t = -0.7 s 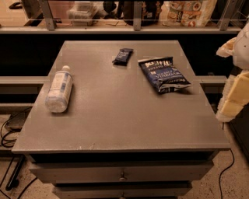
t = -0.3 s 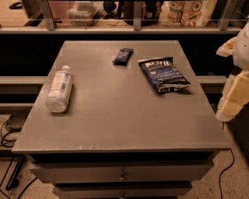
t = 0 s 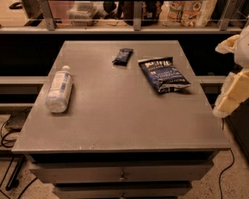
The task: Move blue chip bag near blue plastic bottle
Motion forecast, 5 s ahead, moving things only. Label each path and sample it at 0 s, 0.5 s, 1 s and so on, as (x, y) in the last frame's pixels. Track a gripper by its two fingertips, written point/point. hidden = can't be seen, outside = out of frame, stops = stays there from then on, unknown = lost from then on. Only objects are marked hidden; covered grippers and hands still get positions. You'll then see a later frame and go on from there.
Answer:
blue chip bag: (163, 75) (163, 75) (163, 75) (163, 75) (163, 75) (163, 75) (162, 74) (159, 72) (150, 66) (139, 61) (129, 61)
robot gripper with yellow fingers: (218, 114)/(216, 49) (197, 98)/(204, 41) (188, 92)/(199, 40) (183, 91)/(198, 42) (177, 89)/(195, 46) (173, 90)/(190, 55) (169, 88)/(180, 63) (165, 83)/(171, 69) (158, 70)/(162, 59) (148, 61)/(152, 51) (138, 60)/(141, 49)

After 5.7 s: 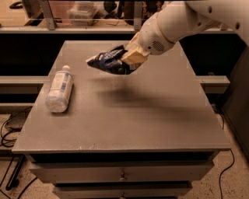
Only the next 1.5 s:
blue chip bag: (114, 61) (111, 68) (107, 75) (105, 79)
robot gripper with yellow fingers: (123, 59)/(127, 48) (119, 66)/(122, 55) (114, 72)/(118, 61) (111, 77)/(115, 66)

